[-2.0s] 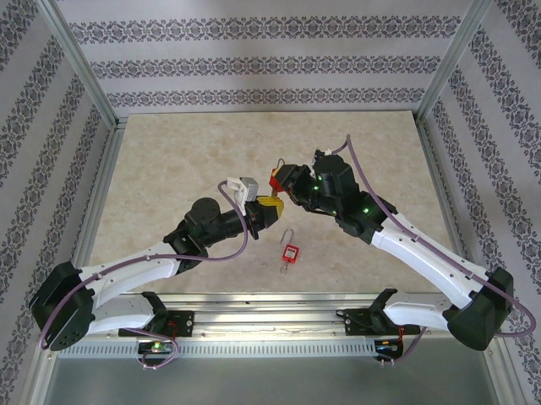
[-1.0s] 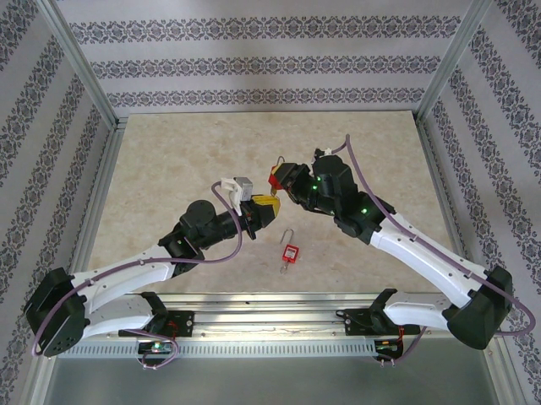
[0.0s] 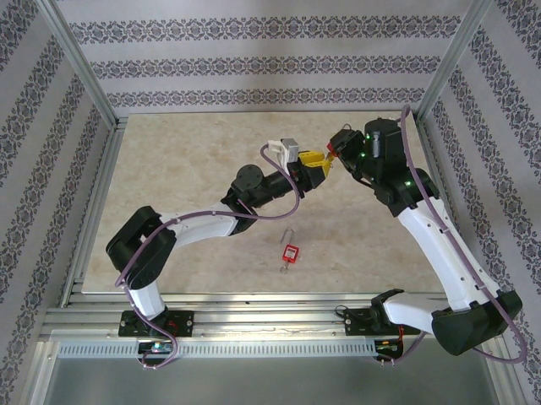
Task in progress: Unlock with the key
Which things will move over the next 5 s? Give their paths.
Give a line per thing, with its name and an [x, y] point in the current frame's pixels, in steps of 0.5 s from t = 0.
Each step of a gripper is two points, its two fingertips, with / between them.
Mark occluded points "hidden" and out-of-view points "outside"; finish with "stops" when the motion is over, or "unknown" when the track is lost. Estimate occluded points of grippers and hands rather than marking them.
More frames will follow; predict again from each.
red padlock: [337, 144] [336, 144] [337, 145] [335, 147] [336, 149] [337, 150] [330, 156] [330, 169] [333, 182] [324, 179] [316, 175]
small silver key with ring: [329, 159] [328, 160] [329, 160] [328, 161] hidden hidden hidden [329, 172] hidden hidden hidden
robot's left gripper: [322, 156]/[328, 162] [324, 157]/[326, 160] [330, 159]/[330, 159] [329, 157]/[334, 163] [331, 160]/[331, 161] [330, 164]/[330, 164] [329, 172]/[329, 172] [333, 180]/[333, 180] [335, 194]/[335, 194] [319, 184]/[319, 184] [305, 175]/[305, 175]
robot's right gripper: [336, 139]/[340, 146] [332, 140]/[337, 146] [336, 139]/[340, 146] [333, 142]/[338, 149] [334, 144]/[339, 150] [333, 146]/[337, 153] [335, 157]/[335, 157] [332, 160]/[332, 160] [327, 155]/[327, 155] [332, 155]/[332, 155] [334, 152]/[347, 172]

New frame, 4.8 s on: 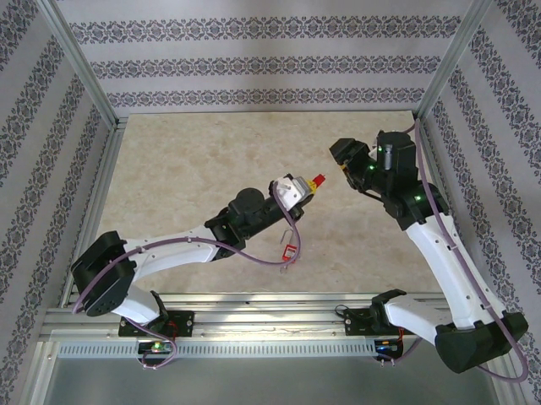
red padlock: [319, 180] [311, 167] [314, 170] [313, 170] [318, 175] [323, 181] [325, 182] [326, 181] [323, 185] [321, 189] [318, 193]
robot's left gripper: [314, 185]/[314, 185] [298, 167]/[298, 167] [300, 167]/[300, 167] [298, 167]/[298, 167] [304, 171]/[304, 171] [311, 180]/[311, 180] [314, 187]/[314, 187] [315, 183]/[315, 183] [316, 190]/[316, 190] [315, 195]/[315, 195] [317, 202]/[319, 209]
robot's right gripper: [333, 148]/[340, 162] [326, 164]/[340, 184] [316, 161]/[330, 173] [318, 168]/[330, 184] [316, 162]/[318, 186] [317, 160]/[316, 181] [320, 167]/[319, 174] [321, 163]/[320, 174] [319, 169]/[320, 180] [319, 175]/[320, 185] [309, 182]/[311, 193]

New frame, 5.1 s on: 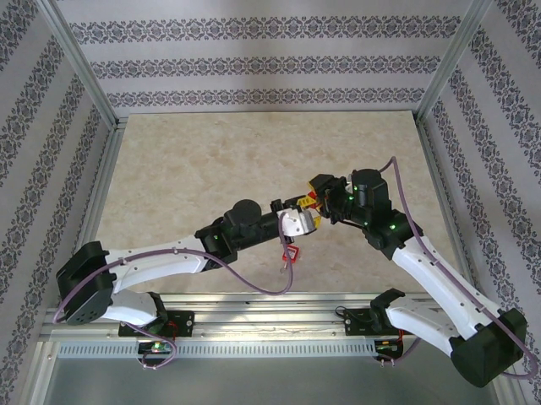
robot's left gripper: [314, 202]/[319, 215] [283, 189]/[294, 202] [298, 203]/[306, 209] [301, 204]/[309, 210] [306, 209]/[313, 215] [309, 211]/[316, 217] [310, 209]/[317, 215] [313, 211]/[313, 211] [311, 213]/[311, 213] stops

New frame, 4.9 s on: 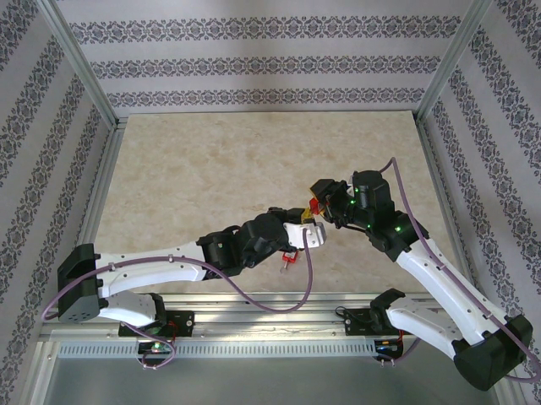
robot's left gripper: [310, 215]/[310, 215] [311, 214]/[311, 214] [310, 207]/[310, 207] [312, 205]/[312, 205] [303, 205]/[307, 205] [303, 209]/[308, 210] [310, 210]/[310, 210] [312, 212]/[312, 212] [313, 216]/[313, 216] [315, 220]/[315, 220] [316, 221]/[316, 232]
robot's right gripper: [310, 189]/[313, 199] [311, 190]/[315, 200] [311, 183]/[315, 193] [314, 181]/[319, 190] [308, 181]/[312, 189] [306, 182]/[311, 190] [310, 183]/[315, 192] [314, 186]/[319, 195] [314, 189]/[318, 198] [314, 193]/[319, 203] [311, 193]/[315, 203]

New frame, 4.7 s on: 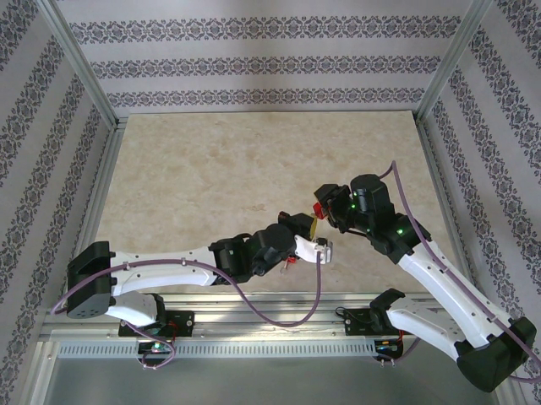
red padlock: [322, 208] [320, 205] [318, 202] [315, 201] [314, 201] [310, 201] [305, 203] [303, 204] [304, 205] [306, 208] [297, 206]
small silver key with ring: [314, 219] [311, 215] [307, 212] [304, 211] [304, 210] hidden hidden hidden hidden hidden hidden
robot's left gripper: [315, 221]/[315, 221] [314, 223]/[321, 262] [290, 209]/[314, 237] [298, 210]/[321, 219] [303, 206]/[318, 211] [308, 205]/[314, 208] [297, 211]/[303, 214] [297, 212]/[304, 215] [299, 213]/[305, 217] [300, 217]/[306, 220] [291, 214]/[296, 217]
robot's right gripper: [314, 194]/[319, 204] [310, 187]/[313, 197] [309, 186]/[312, 196] [307, 186]/[310, 196] [305, 187]/[308, 196] [303, 189]/[307, 198] [323, 177]/[326, 193] [308, 188]/[313, 205] [309, 193]/[311, 200] [315, 194]/[317, 200] [326, 184]/[331, 201]

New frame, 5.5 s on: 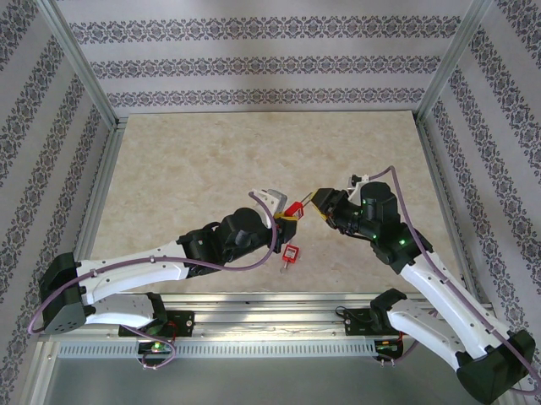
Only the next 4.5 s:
red padlock: [296, 208] [295, 209] [295, 212] [291, 212] [291, 216] [295, 214] [311, 219] [326, 227] [325, 226] [325, 223]
small silver key with ring: hidden hidden hidden hidden hidden [283, 230] [300, 235] [316, 240] [314, 239] [314, 235]
robot's left gripper: [290, 216]/[296, 219] [290, 218]/[295, 221] [289, 219]/[295, 222] [288, 221]/[293, 224] [281, 222]/[289, 227] [258, 218]/[282, 227] [253, 214]/[277, 224] [251, 212]/[275, 221] [260, 210]/[284, 219] [310, 212]/[326, 222]
robot's right gripper: [310, 197]/[314, 203] [308, 196]/[311, 202] [306, 192]/[309, 197] [307, 194]/[308, 196] [304, 196]/[304, 196] [309, 197]/[309, 197] [323, 202]/[323, 202] [339, 212]/[339, 212] [337, 210]/[337, 210] [336, 206]/[336, 206]

